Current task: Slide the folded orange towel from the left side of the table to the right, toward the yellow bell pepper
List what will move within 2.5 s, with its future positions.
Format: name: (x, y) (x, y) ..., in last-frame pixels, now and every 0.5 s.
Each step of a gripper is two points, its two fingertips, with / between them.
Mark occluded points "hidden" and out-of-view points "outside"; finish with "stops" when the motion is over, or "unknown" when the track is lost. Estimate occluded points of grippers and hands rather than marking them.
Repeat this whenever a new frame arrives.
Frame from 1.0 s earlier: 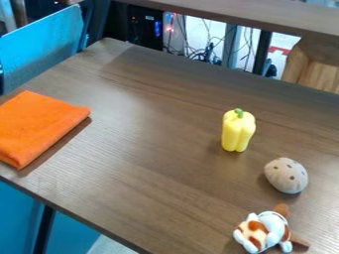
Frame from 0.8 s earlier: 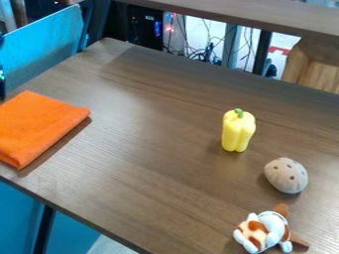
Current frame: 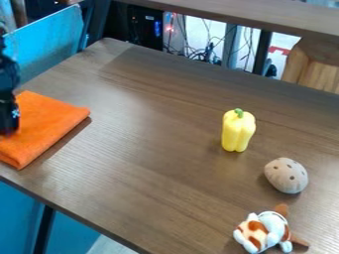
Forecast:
folded orange towel: (29, 126) (46, 135) (77, 153) (101, 162) (125, 172) (135, 176)
black robot gripper: (7, 136)/(0, 123) (30, 149)/(13, 135) (67, 167)/(48, 151) (89, 167)/(68, 151) (111, 167)/(88, 151) (114, 163)/(90, 146)

